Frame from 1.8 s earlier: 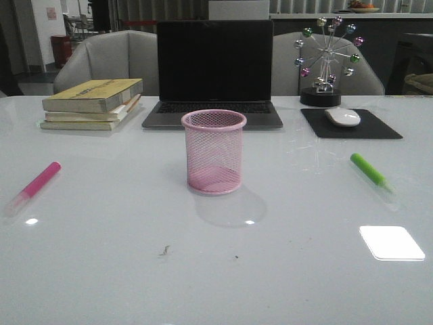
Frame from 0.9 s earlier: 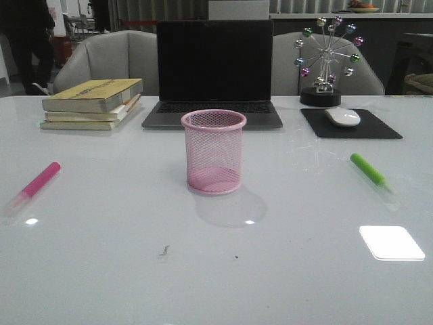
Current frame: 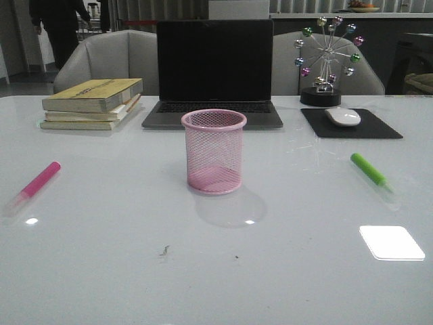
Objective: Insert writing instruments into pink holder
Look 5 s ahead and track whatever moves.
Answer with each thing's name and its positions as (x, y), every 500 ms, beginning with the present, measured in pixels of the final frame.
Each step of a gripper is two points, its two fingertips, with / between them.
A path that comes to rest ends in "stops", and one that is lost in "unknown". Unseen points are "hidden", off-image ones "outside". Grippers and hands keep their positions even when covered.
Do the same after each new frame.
robot's right gripper: outside outside outside outside outside outside outside outside (423, 73)/outside (366, 130)/(392, 132) (356, 145)/(381, 146)

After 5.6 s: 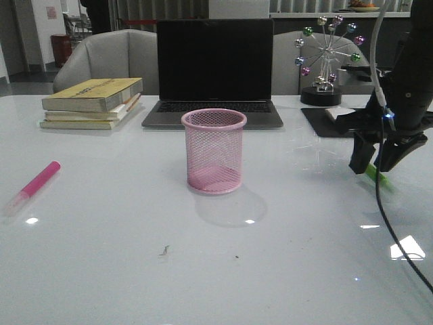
green highlighter pen: (374, 175) (372, 175) (358, 166) (303, 118) (227, 48) (206, 33) (212, 56) (212, 89) (222, 136) (209, 137) (211, 137)
robot's right gripper: (360, 174)/(383, 173) (361, 183)/(384, 183) (362, 183)/(379, 183) (300, 107)/(315, 108) (210, 19)/(226, 18) (200, 39)/(217, 39) (205, 61)/(222, 60) (202, 78)/(219, 76) (199, 80)/(223, 76) (227, 11)/(252, 8) outside

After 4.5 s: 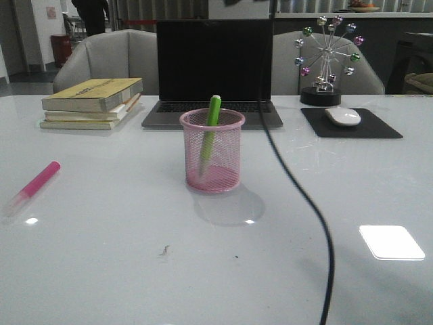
robot's left gripper: outside outside outside outside outside outside outside outside/(10, 31) (35, 119)/(62, 117) (44, 152)/(71, 151) (35, 150)/(61, 152)
robot's right gripper: (226, 11)/(252, 9) outside outside outside outside stops

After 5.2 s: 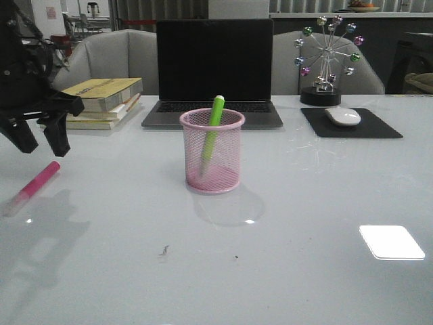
pink highlighter pen: (32, 188) (32, 188) (32, 186) (86, 104) (163, 33) hidden (240, 40) (236, 47) (226, 57) (220, 96) (218, 137)
robot's left gripper: (35, 151)/(61, 152) (34, 183)/(60, 184) (41, 184)/(54, 184) (84, 123)/(95, 124) (165, 13)/(176, 12) outside (245, 31)/(258, 29) (233, 30)/(247, 28) (224, 40)/(238, 39) (218, 60)/(235, 59) (213, 66)/(239, 65)

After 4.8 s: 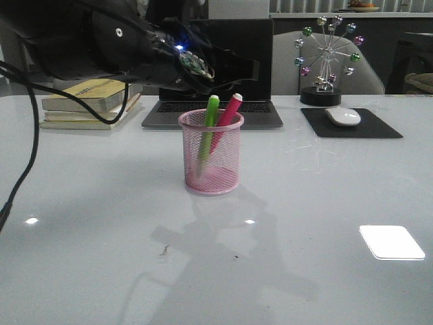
robot's left gripper: (214, 77)/(239, 76) (192, 20)/(219, 19) outside outside outside outside stops

